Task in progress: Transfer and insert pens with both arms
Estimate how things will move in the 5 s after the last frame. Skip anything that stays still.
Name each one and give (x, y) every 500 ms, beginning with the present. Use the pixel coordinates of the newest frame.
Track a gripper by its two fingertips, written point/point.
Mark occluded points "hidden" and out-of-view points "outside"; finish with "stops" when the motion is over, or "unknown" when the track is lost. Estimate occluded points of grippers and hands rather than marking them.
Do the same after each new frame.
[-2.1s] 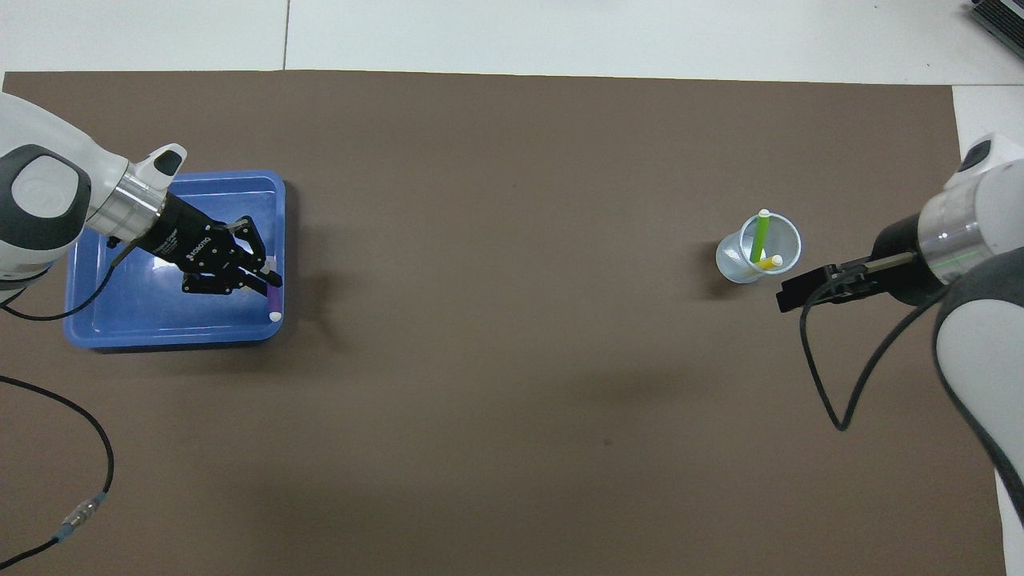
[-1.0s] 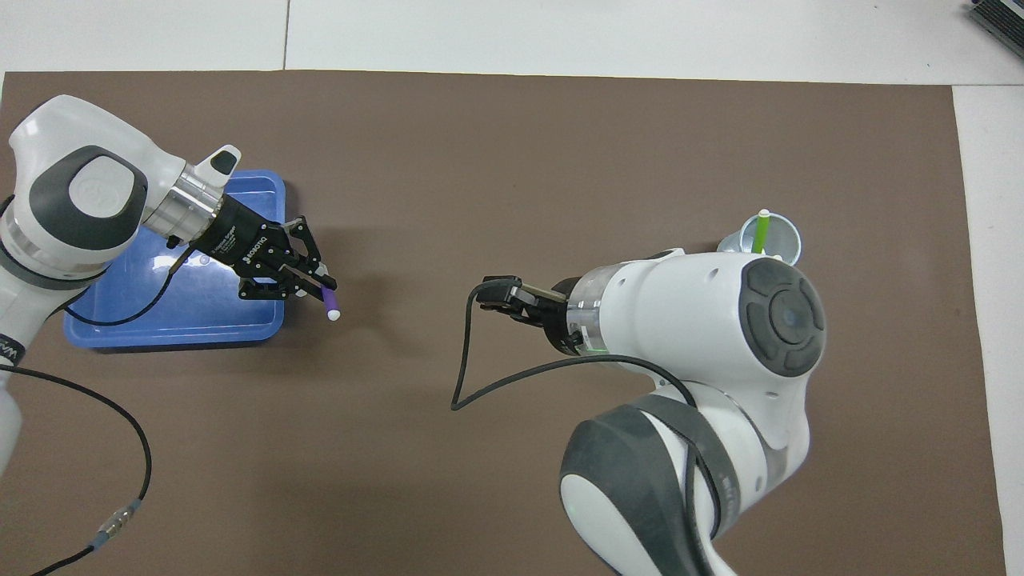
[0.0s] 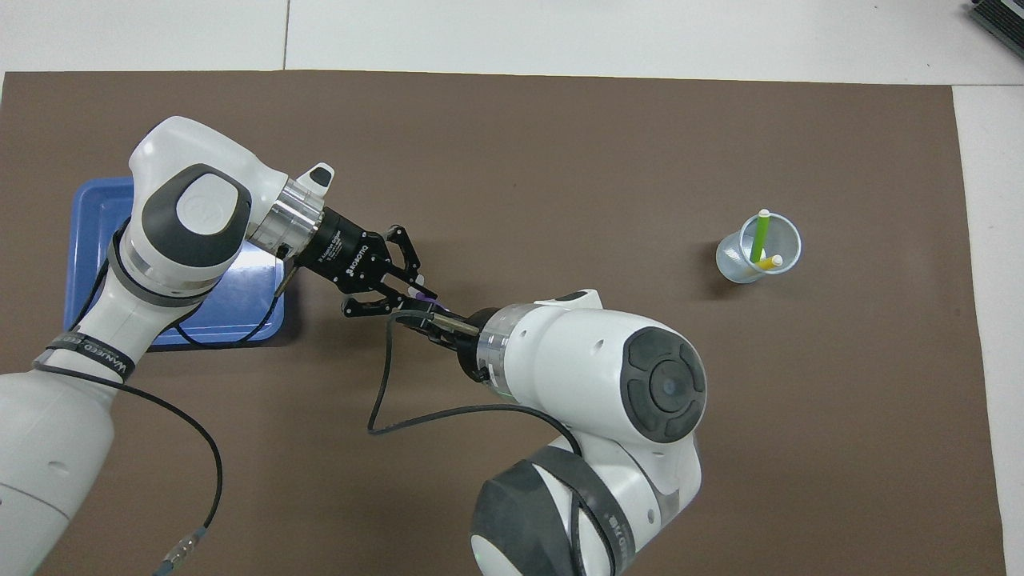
purple pen: (426, 301) (433, 303) (447, 311) (450, 317) (450, 321) (468, 315) (558, 290) (648, 265) (807, 256) (833, 252) (800, 255)
robot's left gripper: (431, 295)/(425, 305) (438, 298)/(433, 308) (442, 311)/(436, 321) (448, 315)/(442, 325) (449, 315)/(443, 326) (449, 297)/(428, 332) (425, 272)/(381, 327) (371, 248)/(315, 292) (325, 236)/(258, 259) (274, 220)/(205, 234) (206, 222)/(129, 229)
robot's right gripper: (471, 349)/(410, 319) (470, 351)/(423, 329) (477, 338)/(437, 320) (467, 334)/(444, 324) (459, 330)/(447, 325) (462, 323)/(451, 317) (527, 300)/(514, 296) (656, 267)/(643, 267) (837, 252)/(825, 257) (851, 244)/(840, 250) (822, 253)/(812, 258)

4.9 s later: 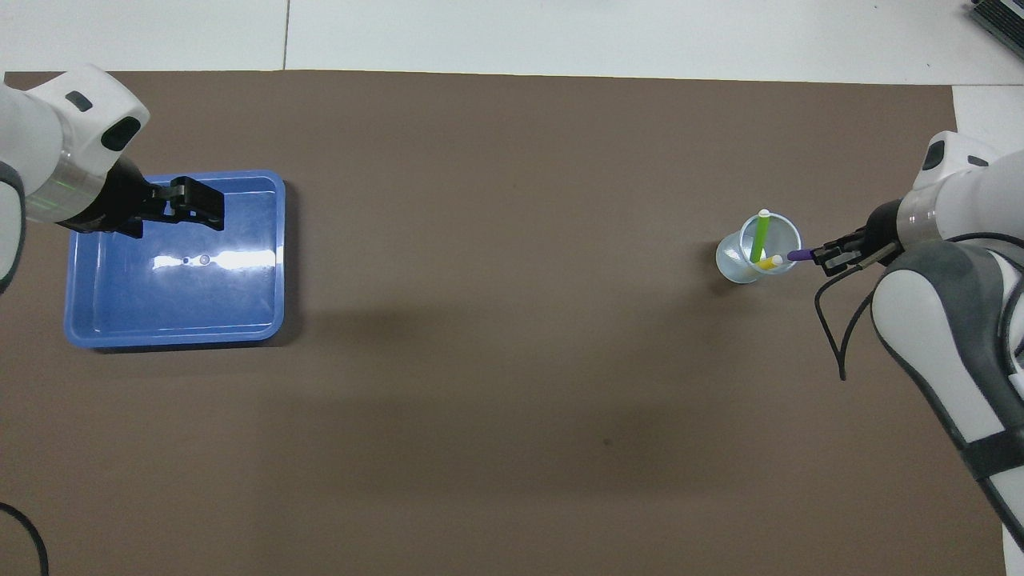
purple pen: (805, 254) (772, 260) (765, 240) stops
robot's left gripper: (216, 220)/(140, 227) (149, 244)/(62, 246) (118, 260)/(28, 253) (93, 268)/outside (92, 267)/outside (95, 266)/outside stops
robot's right gripper: (826, 251)/(815, 256) (822, 253)/(798, 264) (871, 251)/(809, 272) (945, 289)/(868, 312) (982, 326)/(899, 348) (977, 335)/(896, 357) (975, 327)/(892, 348) stops

